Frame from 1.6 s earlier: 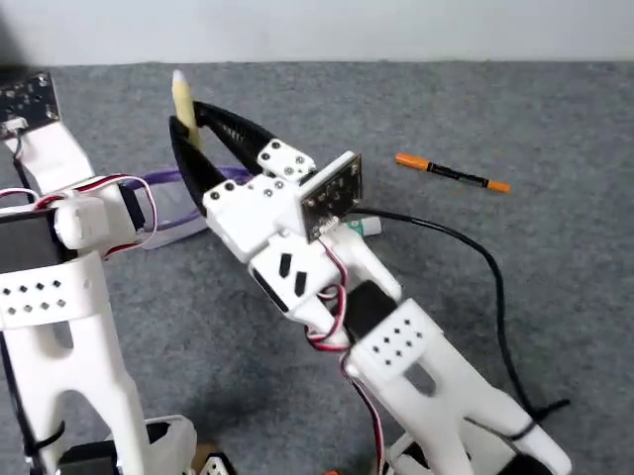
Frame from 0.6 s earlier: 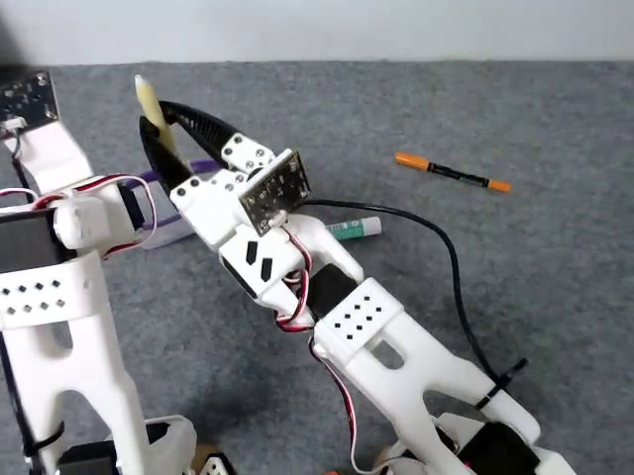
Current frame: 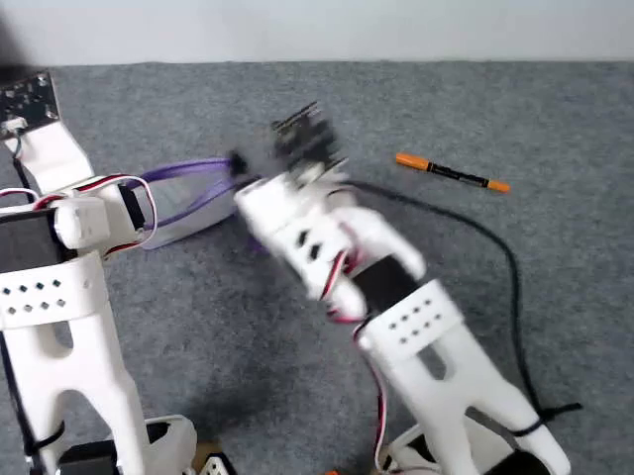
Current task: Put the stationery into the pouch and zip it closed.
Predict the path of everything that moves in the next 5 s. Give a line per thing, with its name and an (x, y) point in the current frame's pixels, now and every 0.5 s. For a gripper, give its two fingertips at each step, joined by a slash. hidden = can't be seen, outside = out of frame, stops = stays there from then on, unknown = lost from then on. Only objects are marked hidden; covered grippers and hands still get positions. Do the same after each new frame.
green and white glue stick: hidden hidden (347, 230) (346, 233) (346, 237) (319, 220) (227, 192) (185, 170) (195, 180) hidden hidden
left gripper: (123, 206)/(131, 212) (123, 206)/(131, 212) (123, 206)/(131, 212) (125, 205)/(133, 211) (128, 204)/(136, 210) (134, 201)/(142, 207) stops
right gripper: (233, 151)/(274, 129) (277, 193)/(306, 169) (322, 235)/(338, 208) (330, 240)/(346, 219) (333, 240)/(350, 224) (308, 223)/(330, 210) (201, 186)/(235, 170) (152, 155)/(183, 135) (166, 170)/(193, 148) (253, 150)/(278, 132) (383, 181)/(412, 164)

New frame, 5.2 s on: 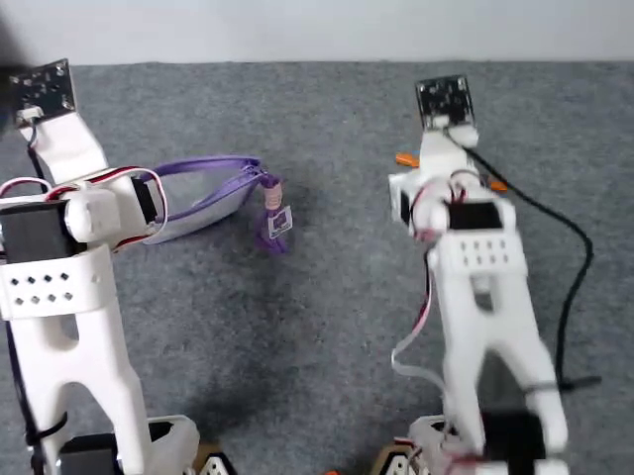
orange and black marker: (453, 172) (452, 173) (452, 173) (420, 179) (416, 185) (414, 186) (408, 209) (403, 237) (385, 261) (317, 242) (240, 154)
right gripper: (428, 194)/(460, 178) (426, 190)/(454, 173) (424, 186)/(449, 168) (427, 187)/(446, 166) (424, 193)/(447, 172) (409, 198)/(431, 177) (386, 213)/(402, 197) (379, 224)/(390, 215) (363, 232)/(376, 224) (296, 205)/(315, 196) (218, 114)/(242, 104)

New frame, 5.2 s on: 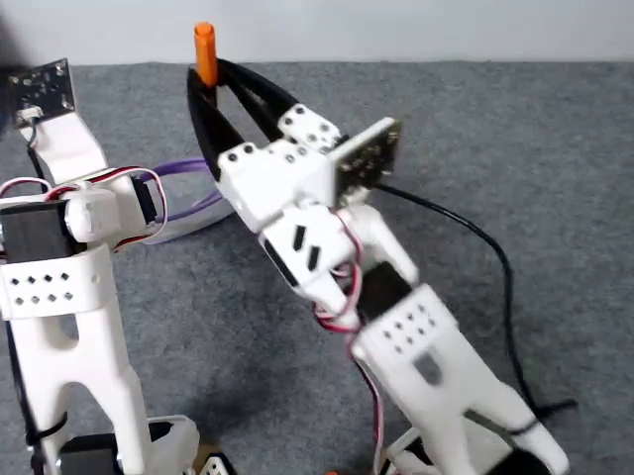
orange and black marker: (215, 112) (191, 122) (184, 137) (204, 159) (203, 178) (203, 197) (205, 207) (209, 208) (197, 217) (184, 227) (179, 238)
translucent purple zipper pouch: (196, 199) (196, 199) (196, 198) (196, 195) (196, 196) (196, 198) (199, 198) (205, 197) (203, 203) (201, 209) (205, 218)
left gripper: (136, 200)/(144, 206) (136, 200)/(144, 206) (136, 200)/(144, 206) (136, 200)/(144, 206) (136, 200)/(144, 206) (136, 200)/(144, 206) (139, 200)/(147, 205) (143, 204)/(155, 209) (134, 227)/(162, 228) (125, 251)/(170, 247) (118, 268)/(174, 260)
right gripper: (191, 69)/(217, 59) (163, 86)/(188, 74) (158, 106)/(181, 93) (186, 132)/(206, 119) (216, 153)/(235, 143) (246, 173)/(264, 167) (266, 182)/(285, 179) (269, 172)/(289, 168) (259, 155)/(278, 147) (249, 138)/(267, 126) (251, 133)/(268, 118)

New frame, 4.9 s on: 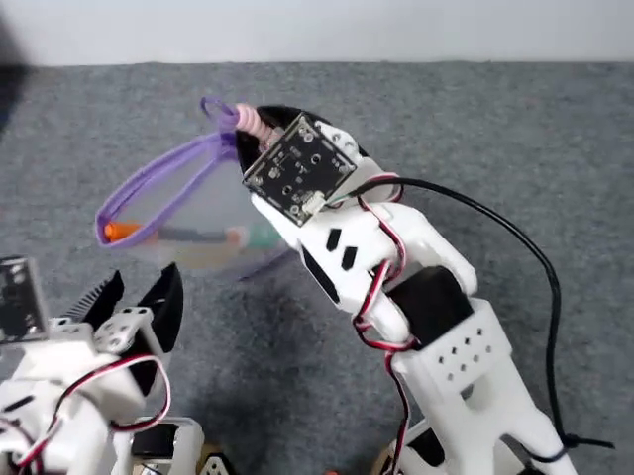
pale yellow pen: (200, 256) (215, 272) (231, 288) hidden hidden hidden hidden hidden hidden hidden (281, 282)
green and white glue stick: (259, 237) (264, 261) (270, 285) hidden hidden hidden hidden (263, 172) hidden (237, 245) (252, 260)
orange and black marker: (174, 235) (196, 250) (217, 266) (225, 288) (260, 296) (307, 327) (285, 280) (257, 234) (271, 265) (268, 249) (292, 291)
translucent purple zipper pouch: (200, 214) (224, 236) (248, 258) (259, 282) (281, 282) (314, 299) (290, 245) (262, 196) (267, 231) (255, 220) (274, 267)
left gripper: (118, 270)/(175, 262) (119, 258)/(168, 251) (121, 245)/(161, 239) (134, 224)/(168, 219) (207, 194)/(240, 195) (187, 201)/(222, 203) (168, 228)/(205, 229) (163, 253)/(201, 255) (184, 262)/(221, 268) (191, 266)/(228, 274) (182, 262)/(219, 268)
right gripper: (241, 125)/(258, 109) (294, 168)/(310, 154) (347, 212)/(362, 199) (372, 250)/(387, 237) (388, 218)/(402, 208) (387, 199)/(401, 190) (338, 146)/(354, 134) (286, 100)/(304, 84) (258, 113)/(275, 99) (224, 128)/(241, 114) (256, 191)/(271, 175)

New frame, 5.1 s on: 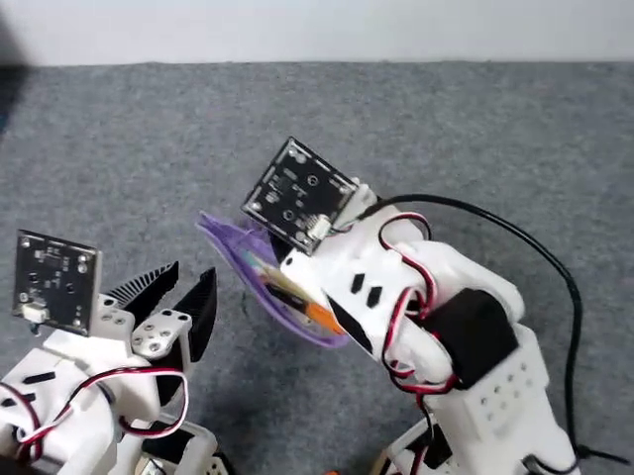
pale yellow pen: (281, 282) (295, 279) hidden hidden hidden (269, 287) (263, 273) hidden hidden hidden hidden
green and white glue stick: (256, 263) hidden hidden hidden hidden hidden (247, 247) hidden hidden hidden hidden
orange and black marker: (297, 302) (310, 298) hidden hidden hidden (260, 304) (269, 291) hidden (295, 329) hidden hidden
translucent purple zipper pouch: (279, 279) (293, 267) (284, 274) (276, 275) (268, 274) (260, 274) (261, 254) (266, 273) (279, 291) (268, 314) (277, 278)
left gripper: (178, 260)/(215, 266) (178, 260)/(215, 267) (115, 216)/(151, 213) (126, 223)/(161, 222) (155, 243)/(190, 246) (184, 263)/(218, 271) (198, 264)/(231, 271) (228, 270)/(260, 280) (200, 258)/(233, 265) (134, 221)/(169, 219) (151, 236)/(186, 239)
right gripper: (266, 205)/(280, 188) (261, 179)/(276, 159) (232, 201)/(243, 177) (235, 194)/(246, 170) (245, 180)/(257, 156) (255, 166)/(268, 142) (238, 154)/(250, 131) (257, 208)/(269, 185) (267, 244)/(278, 222) (233, 295)/(241, 270) (237, 266)/(243, 241)

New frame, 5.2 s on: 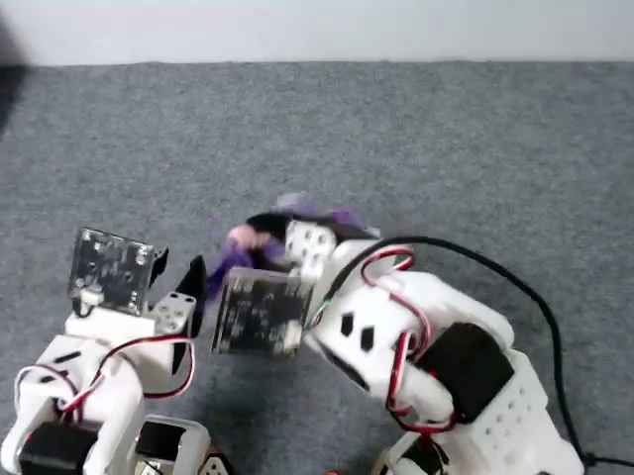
pale yellow pen: hidden hidden hidden hidden hidden (270, 263) (269, 264) (262, 267) (254, 272) hidden hidden
orange and black marker: hidden hidden hidden (294, 286) (284, 251) (290, 250) (289, 254) (283, 261) (279, 254) (254, 234) (254, 235)
translucent purple zipper pouch: (282, 257) (280, 272) (252, 307) (267, 303) (271, 271) (268, 271) (255, 277) (248, 279) (254, 272) (244, 251) (244, 253)
left gripper: (167, 247)/(201, 254) (148, 249)/(184, 253) (113, 218)/(149, 215) (160, 251)/(194, 253) (183, 295)/(217, 302) (177, 293)/(222, 302) (165, 282)/(230, 294) (169, 266)/(237, 282) (213, 277)/(243, 293) (218, 277)/(234, 281) (218, 276)/(235, 280)
right gripper: (244, 245)/(249, 221) (252, 232)/(258, 207) (223, 298)/(222, 272) (221, 320)/(215, 294) (250, 268)/(245, 242) (253, 259)/(250, 233) (249, 261)/(245, 235) (239, 265)/(235, 239) (233, 267)/(227, 241) (261, 226)/(269, 213) (305, 167)/(314, 161)

